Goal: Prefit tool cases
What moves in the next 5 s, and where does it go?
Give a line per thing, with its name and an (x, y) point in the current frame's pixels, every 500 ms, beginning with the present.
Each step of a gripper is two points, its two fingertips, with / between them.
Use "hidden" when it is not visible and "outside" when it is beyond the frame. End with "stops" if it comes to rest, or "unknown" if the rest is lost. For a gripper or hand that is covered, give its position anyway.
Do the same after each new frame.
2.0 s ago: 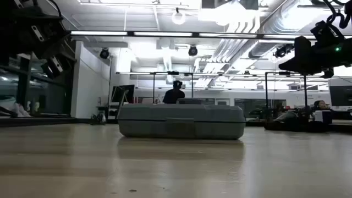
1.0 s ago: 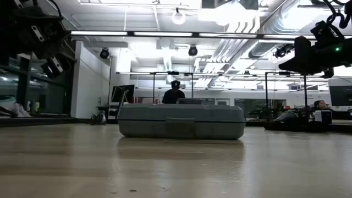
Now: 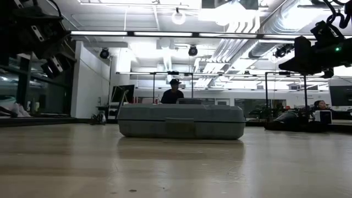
robot's left gripper: (67, 32)/(61, 20) (67, 31)/(61, 20) (80, 39)/(75, 29) (96, 53)/(94, 45) stops

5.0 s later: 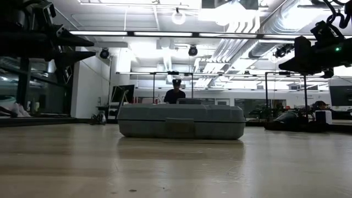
robot's left gripper: (96, 53)/(94, 45) (96, 53)/(94, 45) (96, 53)/(94, 45) (96, 53)/(94, 45) (96, 53)/(94, 45) (96, 53)/(95, 46) (97, 56)/(97, 49) (97, 55)/(96, 48) (96, 38)/(95, 31) (106, 32)/(105, 28) (136, 41)/(136, 41)
robot's right gripper: (280, 66)/(280, 66) (280, 66)/(280, 66) (280, 66)/(280, 66) (280, 66)/(280, 66) (280, 66)/(280, 66) (280, 66)/(280, 66) (278, 65)/(278, 65) (276, 64)/(276, 64) (276, 63)/(276, 63) (275, 47)/(275, 47) (266, 42)/(266, 42)

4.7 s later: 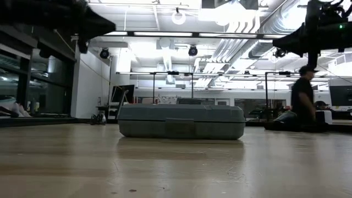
gray plastic tool case: (181, 122) (181, 122) (181, 122) (181, 122) (176, 122) (164, 122) (175, 120) (180, 120) (184, 120) stops
robot's left gripper: (118, 28)/(117, 26) (143, 59)/(143, 59) (135, 75)/(135, 75) (108, 86)/(108, 86) (110, 76)/(110, 76) (111, 76)/(111, 76) (112, 85)/(112, 85) (113, 110)/(113, 110) (120, 102)/(120, 102) (123, 102)/(123, 102) (138, 128)/(138, 128)
robot's right gripper: (273, 42)/(273, 42) (255, 46)/(255, 46) (243, 91)/(243, 91) (246, 119)/(246, 119) (217, 88)/(217, 88) (197, 114)/(197, 114) (200, 119)/(200, 119) (200, 112)/(200, 112) (220, 101)/(220, 101) (239, 124)/(239, 124) (235, 122)/(235, 122)

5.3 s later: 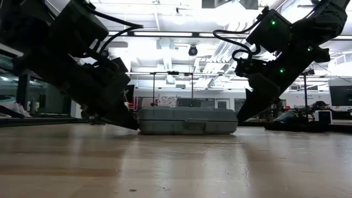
gray plastic tool case: (188, 120) (188, 120) (187, 115) (186, 116) (185, 120) (184, 120) (182, 120) (182, 120) (181, 120) (182, 120) (184, 111)
robot's left gripper: (138, 127)/(138, 127) (142, 126)/(142, 126) (144, 114)/(144, 114) (140, 115)/(140, 115) (132, 118)/(132, 118) (134, 109)/(134, 109) (128, 117)/(128, 117) (130, 116)/(130, 116) (131, 116)/(131, 116) (134, 112)/(134, 112) (139, 94)/(139, 94)
robot's right gripper: (234, 122)/(234, 122) (233, 121)/(233, 121) (234, 121)/(234, 121) (234, 121)/(234, 121) (233, 121)/(233, 121) (233, 121)/(233, 121) (231, 118)/(231, 118) (231, 118)/(231, 118) (229, 116)/(229, 116) (228, 115)/(228, 115) (229, 98)/(229, 98)

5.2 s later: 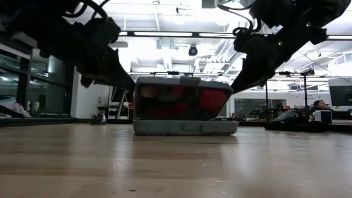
gray plastic tool case: (184, 107) (186, 106) (187, 104) (184, 107) (181, 118) (181, 124) (181, 124) (180, 126) (179, 128) (184, 130) (198, 131)
red tape measure: (212, 100) (209, 95) (205, 90) (201, 95) hidden hidden hidden hidden hidden hidden hidden
robot's left gripper: (140, 84)/(140, 84) (145, 84)/(145, 84) (151, 83)/(151, 83) (148, 94)/(148, 94) (144, 113)/(144, 113) (144, 112)/(144, 112) (149, 112)/(149, 112) (151, 118)/(151, 118) (163, 108)/(163, 108) (143, 107)/(143, 107) (139, 121)/(139, 121)
robot's right gripper: (227, 90)/(227, 90) (221, 86)/(221, 86) (214, 78)/(214, 78) (209, 90)/(209, 90) (207, 89)/(207, 89) (207, 90)/(207, 90) (206, 91)/(206, 91) (199, 128)/(199, 128) (216, 119)/(216, 119) (222, 106)/(222, 106) (223, 111)/(223, 111)

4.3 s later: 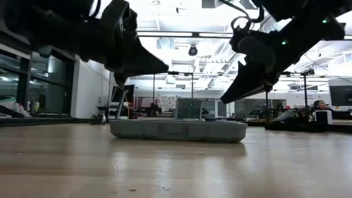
gray plastic tool case: (178, 130) (192, 130) (207, 131) (207, 131) (200, 131) (206, 131) stops
red tape measure: hidden hidden hidden hidden hidden hidden (196, 87) (215, 99) (227, 115) hidden hidden
robot's left gripper: (167, 72)/(167, 72) (127, 123)/(127, 123) (151, 111)/(151, 111) (165, 99)/(165, 99) (163, 103)/(163, 103) (161, 106)/(161, 106) (158, 111)/(158, 111) (158, 112)/(158, 112) (157, 114)/(157, 114) (157, 114)/(157, 114) (162, 111)/(162, 111)
robot's right gripper: (223, 102)/(223, 102) (222, 109)/(222, 109) (223, 111)/(224, 111) (220, 110)/(225, 112) (212, 129)/(218, 130) (212, 124)/(212, 124) (204, 73)/(204, 73) (222, 85)/(222, 85) (229, 91)/(230, 91) (228, 92)/(230, 92) (218, 89)/(219, 89)

